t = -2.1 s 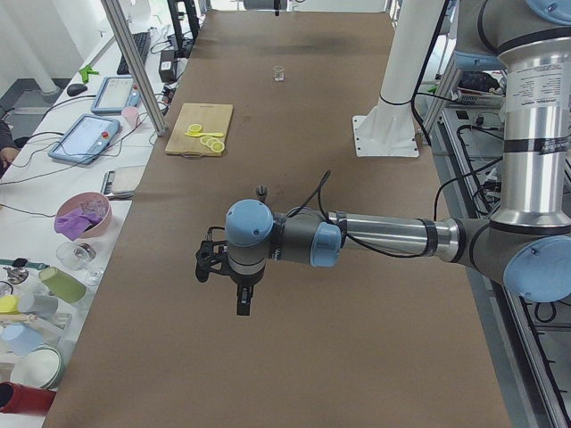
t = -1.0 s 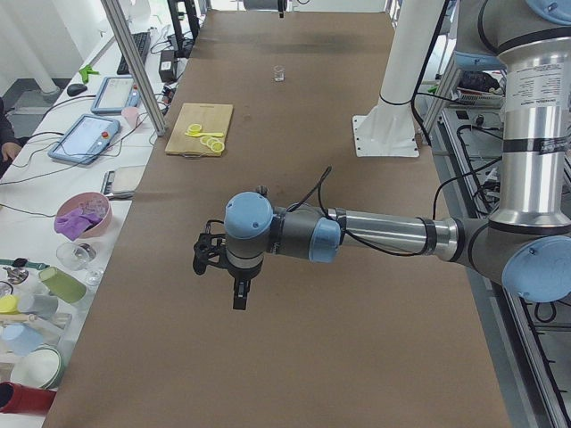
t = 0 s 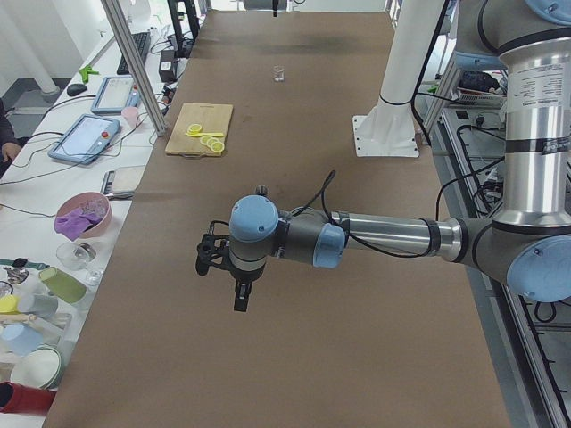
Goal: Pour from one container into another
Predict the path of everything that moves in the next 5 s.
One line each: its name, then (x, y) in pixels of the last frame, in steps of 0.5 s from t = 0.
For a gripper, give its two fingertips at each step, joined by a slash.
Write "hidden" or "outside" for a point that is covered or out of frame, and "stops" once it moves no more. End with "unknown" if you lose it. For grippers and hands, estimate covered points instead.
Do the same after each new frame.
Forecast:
robot's left gripper: (240, 304)/(246, 270) (228, 284)/(234, 251) (226, 259)/(232, 228) (240, 232)/(244, 203) (250, 217)/(252, 190) (257, 205)/(258, 179) (257, 200)/(258, 176) (261, 198)/(261, 175) (270, 195)/(269, 174) (278, 196)/(278, 176) (278, 195)/(278, 177)
robot's right gripper: (276, 18)/(277, 11) (277, 20)/(276, 14) (278, 22)/(274, 16) (278, 31)/(270, 26) (280, 44)/(268, 41) (282, 53)/(268, 51) (280, 56)/(265, 54) (277, 57)/(262, 55) (277, 60)/(262, 58) stops

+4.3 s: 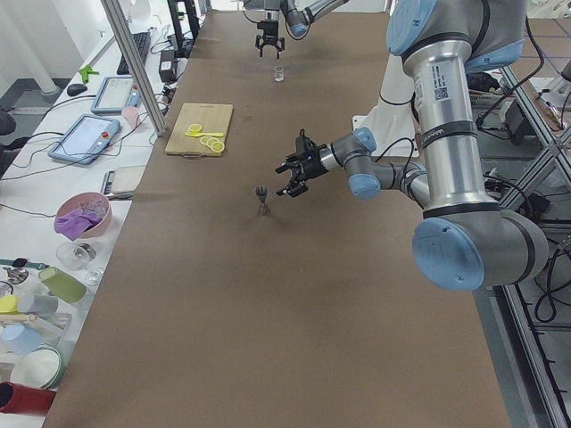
robot's left gripper: (276, 194)/(276, 173) (279, 196)/(278, 177) (278, 197)/(277, 178) (277, 205)/(277, 187) (277, 210)/(277, 192) (277, 210)/(277, 192) (273, 210)/(274, 193) (268, 212)/(269, 194) (267, 211)/(267, 194) (263, 208)/(263, 193) (260, 207)/(260, 193)
robot's right gripper: (278, 60)/(262, 59) (278, 60)/(262, 59) (281, 63)/(265, 61) (284, 63)/(268, 63) (287, 64)/(271, 65) (284, 68)/(268, 68) (284, 71)/(268, 71) (286, 73)/(270, 73) (287, 73)/(271, 74) stops

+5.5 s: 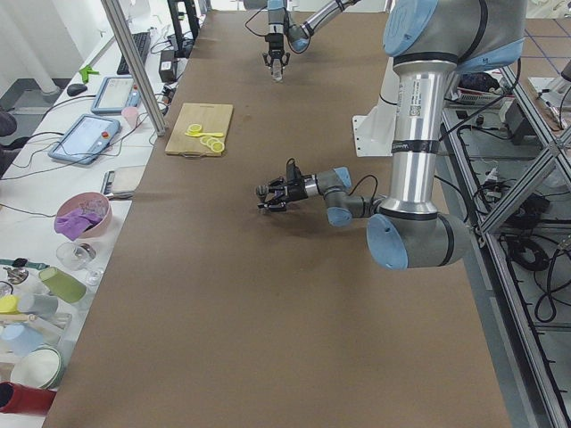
steel jigger: (262, 200) (262, 200) (262, 200) (262, 200) (262, 200) (261, 192) (258, 178) (253, 161) (245, 136) (241, 120) (240, 111)
small clear glass cup: (277, 73) (268, 72) (261, 69) (256, 66) (251, 63) (248, 61) (245, 60) (245, 57) stops
robot's left gripper: (258, 206)/(258, 194) (257, 209)/(258, 198) (256, 205)/(257, 194) (255, 205)/(256, 194) (255, 206)/(256, 195) (254, 205)/(255, 201) (252, 188)/(253, 184) (246, 162)/(248, 158) (236, 139)/(238, 136) (233, 124)/(234, 123) (232, 115)/(233, 114)
robot's right gripper: (282, 76)/(273, 76) (274, 73)/(265, 72) (262, 74)/(253, 73) (255, 73)/(247, 71) (253, 67)/(245, 66) (252, 62)/(244, 61) (249, 60)/(241, 59) (248, 62)/(240, 60) (252, 55)/(244, 54) (255, 55)/(245, 54) (252, 58)/(241, 56)

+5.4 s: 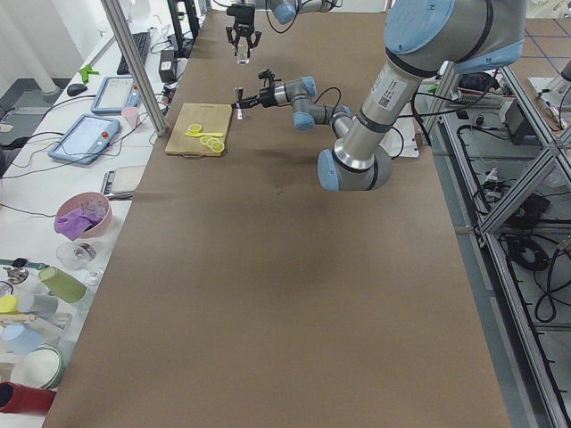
steel jigger: (239, 103) (242, 98) (244, 92) (246, 89) stops
robot's left gripper: (232, 107)/(233, 106) (234, 100)/(235, 99) (237, 94)/(238, 93) (239, 93)/(240, 93) stops

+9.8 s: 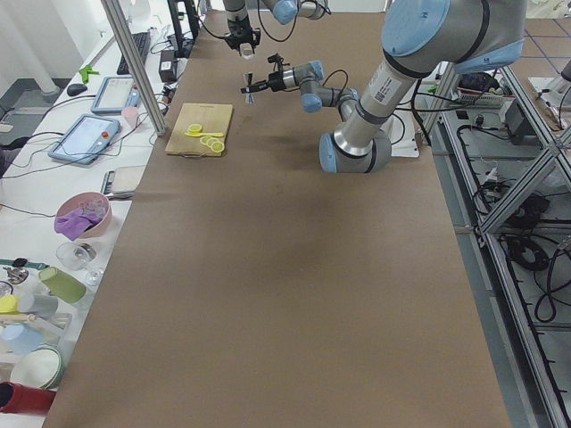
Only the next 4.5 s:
steel jigger: (249, 88) (249, 86) (249, 85) (248, 96) (246, 106) (246, 119) (247, 140) (247, 149) (246, 158) (245, 166)
small clear glass cup: (247, 52) (253, 52) (258, 52) (258, 51) (258, 50) (260, 48) (263, 47) (261, 47) stops
robot's left gripper: (241, 92)/(243, 91) (242, 91)/(243, 91) (241, 88)/(243, 87) (241, 93)/(242, 91) (241, 106)/(242, 103) (239, 123)/(241, 120) (240, 144)/(242, 141) (237, 162)/(239, 159) (236, 168)/(239, 165) (238, 172)/(240, 169)
robot's right gripper: (253, 54)/(242, 56) (259, 50)/(249, 52) (264, 53)/(254, 55) (267, 53)/(258, 55) (263, 53)/(254, 54) (265, 51)/(257, 52) (268, 49)/(260, 51) (268, 50)/(260, 51) (262, 50)/(254, 51) (261, 50)/(253, 51)

